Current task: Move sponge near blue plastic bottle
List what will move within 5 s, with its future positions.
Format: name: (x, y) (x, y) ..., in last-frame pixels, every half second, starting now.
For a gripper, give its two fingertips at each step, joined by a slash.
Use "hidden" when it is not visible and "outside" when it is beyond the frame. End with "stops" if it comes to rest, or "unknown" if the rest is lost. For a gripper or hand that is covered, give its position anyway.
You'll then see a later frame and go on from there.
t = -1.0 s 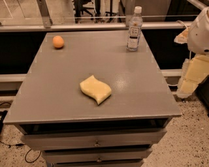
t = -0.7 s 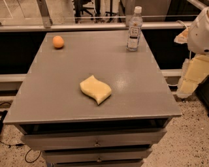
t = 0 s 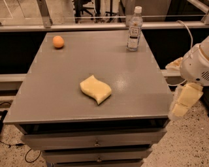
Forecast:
yellow sponge: (96, 90) (96, 90) (96, 90) (96, 90) (96, 90) (95, 87) (95, 85) (99, 79) (111, 66) (123, 56) (127, 52)
robot gripper: (166, 68)/(172, 118) (145, 70)/(149, 116) (138, 67)/(141, 111) (121, 65)/(123, 108) (104, 63)/(105, 106) (101, 68)/(102, 101) (99, 73)/(99, 97) (100, 73)/(100, 87) (110, 65)/(110, 69) (123, 55)/(122, 60) (127, 51)/(127, 55)

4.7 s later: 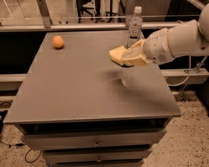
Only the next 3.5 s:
yellow sponge: (123, 57) (129, 49) (134, 46) (138, 47) (142, 47) (144, 50) (146, 54) (146, 54)
robot gripper: (122, 55)/(122, 60) (129, 48)/(129, 53) (135, 46)/(134, 50) (139, 46)/(138, 50) (143, 46)/(143, 51) (145, 47)/(144, 53) (145, 47)/(143, 58) (150, 35)/(145, 66)

